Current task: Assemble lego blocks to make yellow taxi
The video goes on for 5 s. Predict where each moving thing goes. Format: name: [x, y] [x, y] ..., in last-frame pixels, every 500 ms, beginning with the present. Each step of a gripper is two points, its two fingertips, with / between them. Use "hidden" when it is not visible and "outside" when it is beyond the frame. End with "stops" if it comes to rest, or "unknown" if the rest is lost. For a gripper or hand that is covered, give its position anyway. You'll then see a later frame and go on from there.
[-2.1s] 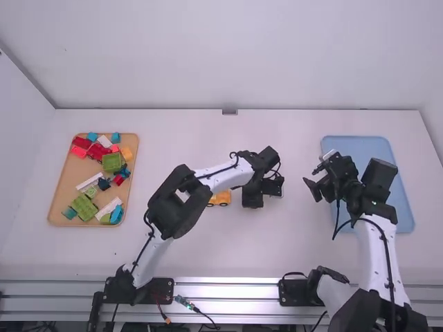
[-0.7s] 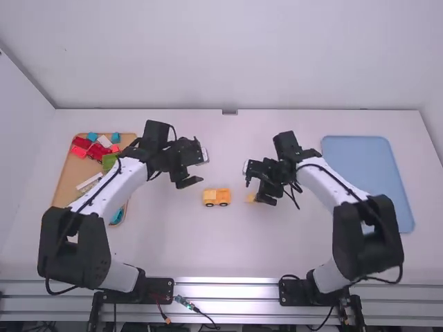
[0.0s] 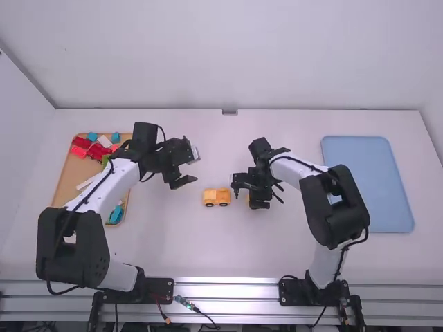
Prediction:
small yellow lego block: [253, 198] [253, 198] [253, 198] [253, 198] [252, 197] [254, 196] [254, 192] [257, 193] [263, 199] stops
robot's right gripper: [253, 206]/[251, 181] [253, 209]/[252, 184] [253, 208]/[253, 188] [252, 201]/[253, 195] [250, 199]/[253, 194] [249, 194]/[255, 194] [251, 187]/[256, 190] [250, 187]/[255, 191] [262, 194]/[266, 200] [265, 195]/[267, 202] [261, 185]/[266, 209]

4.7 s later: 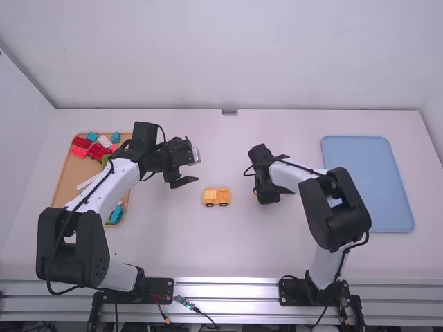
robot's left gripper: [191, 150]/[197, 178] [192, 151]/[199, 179] [192, 152]/[199, 179] [192, 154]/[199, 181] [195, 151]/[201, 179] [202, 161]/[204, 190] [207, 170]/[208, 198] stops
robot's right gripper: [263, 192]/[264, 199] [263, 189]/[268, 213] [266, 173]/[284, 193] [258, 160]/[286, 165] [268, 164]/[297, 158] [253, 201]/[270, 180] [260, 212]/[275, 190] [258, 213]/[271, 190] [255, 206]/[264, 190] [257, 207]/[263, 195] [259, 206]/[266, 195]

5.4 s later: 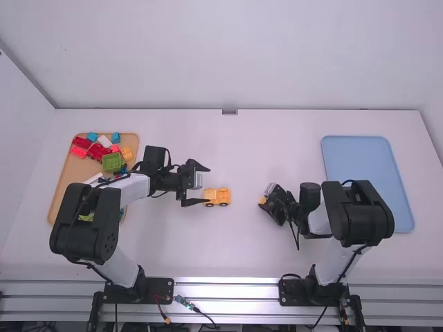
small yellow lego block: [265, 202] [265, 199] [261, 194] [254, 191] [249, 191] [244, 193] [239, 196] [235, 193] [228, 194] [224, 195] [224, 195]
robot's left gripper: [210, 171]/[210, 199] [209, 173]/[209, 201] [209, 178]/[209, 205] [215, 182]/[216, 207] [217, 186]/[218, 208] [218, 190]/[219, 206] stops
robot's right gripper: [259, 204]/[264, 197] [260, 201]/[264, 195] [256, 196]/[260, 190] [250, 193]/[253, 186] [244, 196]/[246, 189] [240, 196]/[241, 188] [235, 200]/[235, 191] [231, 197]/[231, 189] [224, 198]/[224, 190] [220, 200]/[221, 192] [221, 199]/[221, 191]

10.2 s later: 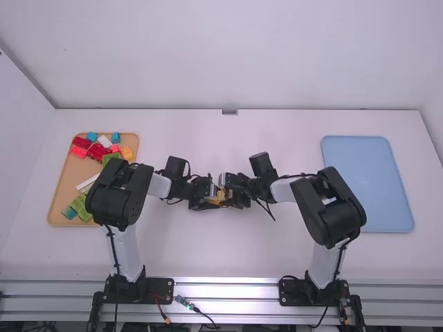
robot's left gripper: [220, 191]/[219, 206] [220, 190]/[219, 206] [220, 190]/[219, 206] [220, 191]/[219, 206] [219, 190]/[219, 205] [219, 190]/[219, 205] [220, 189]/[220, 204] [220, 189]/[220, 204] [220, 183]/[220, 208] [210, 180]/[214, 205] [175, 157]/[189, 179]
robot's right gripper: [220, 202]/[221, 187] [226, 187]/[226, 187] [224, 192]/[224, 192] [224, 193]/[224, 193] [219, 194]/[219, 194] [219, 194]/[219, 194] [227, 180]/[227, 180] [243, 170]/[251, 151] [247, 170]/[261, 148] [248, 169]/[263, 147] [248, 167]/[263, 145]

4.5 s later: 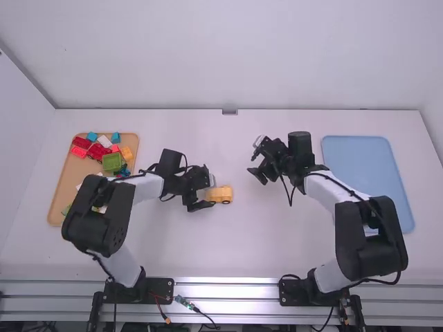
robot's left gripper: [210, 180]/[214, 205] [175, 157]/[189, 179] [127, 139]/[155, 144] [112, 138]/[138, 131] [116, 140]/[140, 132] [120, 143]/[143, 131] [115, 147]/[133, 135] [119, 147]/[136, 136] [120, 149]/[138, 139] [122, 154]/[138, 144] [119, 154]/[133, 146]

